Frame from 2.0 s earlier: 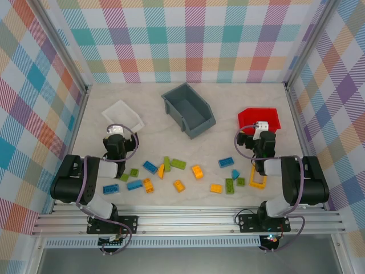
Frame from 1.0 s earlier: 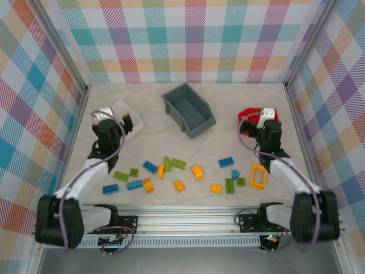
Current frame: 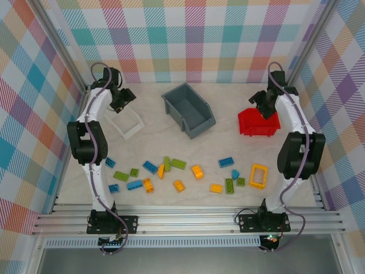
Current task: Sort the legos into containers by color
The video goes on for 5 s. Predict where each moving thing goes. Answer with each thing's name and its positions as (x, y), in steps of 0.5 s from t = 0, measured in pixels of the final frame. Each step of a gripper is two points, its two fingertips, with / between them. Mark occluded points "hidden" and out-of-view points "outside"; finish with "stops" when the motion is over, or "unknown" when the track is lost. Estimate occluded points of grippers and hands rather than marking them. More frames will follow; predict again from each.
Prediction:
white bin: (123, 119) (126, 119) (135, 118) (146, 117) (158, 115) (159, 116) (158, 118) stops
red bin: (259, 122) (259, 120) (251, 118) (237, 117) (224, 117) stops
short blue brick: (109, 163) (109, 163) hidden hidden hidden hidden hidden (109, 163) (109, 163) (119, 151) (135, 133)
robot's left gripper: (123, 108)/(133, 100) (130, 111)/(137, 107) (144, 113)/(147, 112) (162, 120)/(164, 118) (170, 113)/(172, 112) (169, 114)/(171, 113) (164, 118)/(171, 115) (133, 128)/(145, 122) (100, 168)/(112, 152) (104, 164)/(113, 153) (110, 154)/(114, 150)
robot's right gripper: (252, 103)/(261, 113) (251, 103)/(257, 112) (250, 100)/(252, 102) (220, 103)/(221, 103) (211, 115)/(212, 115) (215, 115)/(215, 115) (220, 118)/(223, 119) (211, 116)/(221, 117) (168, 161)/(181, 153) (156, 171)/(169, 160) (158, 164)/(171, 155)

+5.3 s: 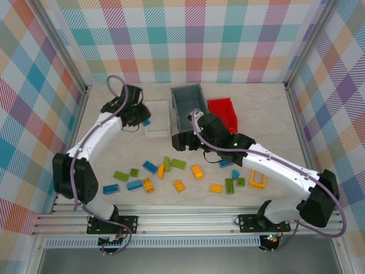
short blue brick: (145, 122) (154, 124) (159, 126) stops
yellow window frame piece: (258, 176) (258, 176) (257, 173) (254, 167) (251, 161) (230, 141) (191, 110) (190, 115) (188, 119) stops
robot's left gripper: (140, 118)/(145, 115) (155, 120)/(161, 118) (152, 117)/(162, 113) (190, 153)/(203, 154) (189, 154)/(201, 154) (163, 141)/(176, 140) (151, 140)/(165, 138) (151, 140)/(165, 138) (149, 141)/(162, 138) (122, 171)/(133, 162) (107, 196)/(113, 179)
robot's right gripper: (173, 139)/(189, 135) (197, 127)/(214, 128) (235, 143)/(249, 150) (246, 166)/(256, 173) (248, 169)/(252, 172) (216, 121)/(217, 121) (184, 107)/(184, 107) (183, 111)/(188, 111) (185, 94)/(193, 94) (174, 144)/(185, 138) (168, 171)/(178, 164)

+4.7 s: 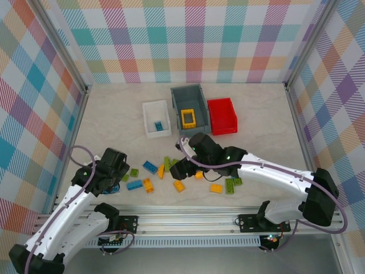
long blue brick: (111, 189) (111, 189) (111, 189) hidden hidden hidden (157, 119) (158, 118) stops
robot's left gripper: (111, 181)/(122, 167) (107, 195)/(109, 178) (112, 193)/(111, 179) (113, 189)/(113, 182) (109, 149)/(111, 142) (148, 108)/(154, 105) (151, 115)/(161, 112) (146, 107)/(159, 101) (179, 159)/(195, 161) (186, 163)/(201, 165) (182, 162)/(198, 163)
robot's right gripper: (171, 170)/(181, 163) (166, 171)/(177, 164) (165, 169)/(175, 162) (165, 169)/(175, 162) (176, 146)/(188, 141) (186, 129)/(198, 130) (187, 130)/(199, 131) (210, 152)/(224, 155) (223, 181)/(238, 188) (223, 184)/(236, 190) (223, 183)/(230, 186)

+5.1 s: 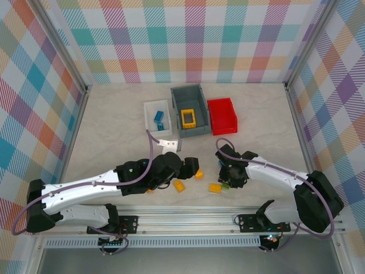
long green brick: (228, 182) (225, 137) (223, 121) stops
long blue brick: hidden hidden (135, 185) (135, 185) (135, 185) (135, 185) (137, 176) (147, 134) (156, 119) (155, 123) (154, 126)
robot's left gripper: (180, 160)/(196, 161) (181, 149)/(198, 150) (183, 149)/(200, 150) (139, 162)/(153, 154) (127, 190)/(132, 178) (133, 189)/(134, 179) (130, 181)/(131, 177) (144, 124)/(147, 121) (151, 116)/(154, 115) (149, 119)/(157, 117) (153, 122)/(168, 118)
robot's right gripper: (223, 181)/(229, 183) (222, 128)/(228, 130) (218, 120)/(227, 123) (209, 109)/(222, 112) (177, 181)/(187, 171) (173, 186)/(182, 176) (174, 181)/(184, 171) (179, 152)/(192, 146) (182, 144)/(196, 141) (198, 150)/(213, 152) (207, 180)/(225, 184)

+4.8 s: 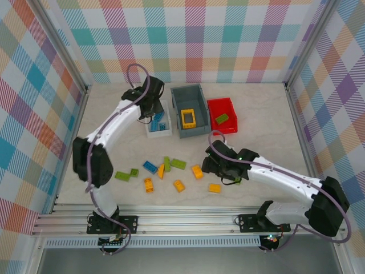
yellow brick: (214, 188) (214, 188) hidden hidden hidden (184, 105) stops
robot's left gripper: (145, 113)/(156, 108) (160, 149)/(177, 147) (154, 153)/(169, 151) (151, 145)/(167, 142) (176, 135)/(191, 136) (178, 135)/(194, 136) (164, 136)/(180, 136) (131, 153)/(146, 145) (127, 170)/(136, 158) (143, 169)/(153, 158) (147, 169)/(152, 163)
robot's right gripper: (206, 167)/(223, 171) (207, 187)/(223, 190) (207, 173)/(217, 174) (187, 112)/(196, 112) (184, 103)/(192, 103) (180, 103)/(192, 103) (191, 82)/(204, 83) (201, 150)/(215, 148) (176, 169)/(189, 162) (174, 167)/(187, 160) (173, 168)/(186, 161)

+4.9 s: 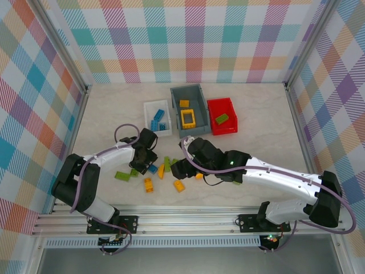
long blue brick: (150, 167) hidden hidden (153, 113) stops
long green brick: (122, 176) (122, 176) (122, 176) (122, 176) (122, 176) (122, 176) (122, 176) hidden hidden hidden (227, 107)
robot's left gripper: (146, 169)/(152, 162) (149, 155)/(153, 150) (152, 107)/(157, 105) (148, 110)/(159, 107) (127, 105)/(141, 98) (83, 162)/(93, 148) (79, 174)/(88, 159) (81, 173)/(89, 159) (95, 158)/(104, 146) (182, 125)/(194, 119) (214, 128)/(228, 127)
robot's right gripper: (173, 168)/(186, 161) (174, 163)/(187, 156) (177, 136)/(190, 134) (176, 139)/(189, 137) (155, 166)/(165, 157) (121, 181)/(128, 169) (116, 180)/(121, 169) (120, 180)/(123, 174) (120, 167)/(123, 161) (201, 118)/(206, 117) (221, 104)/(226, 105)

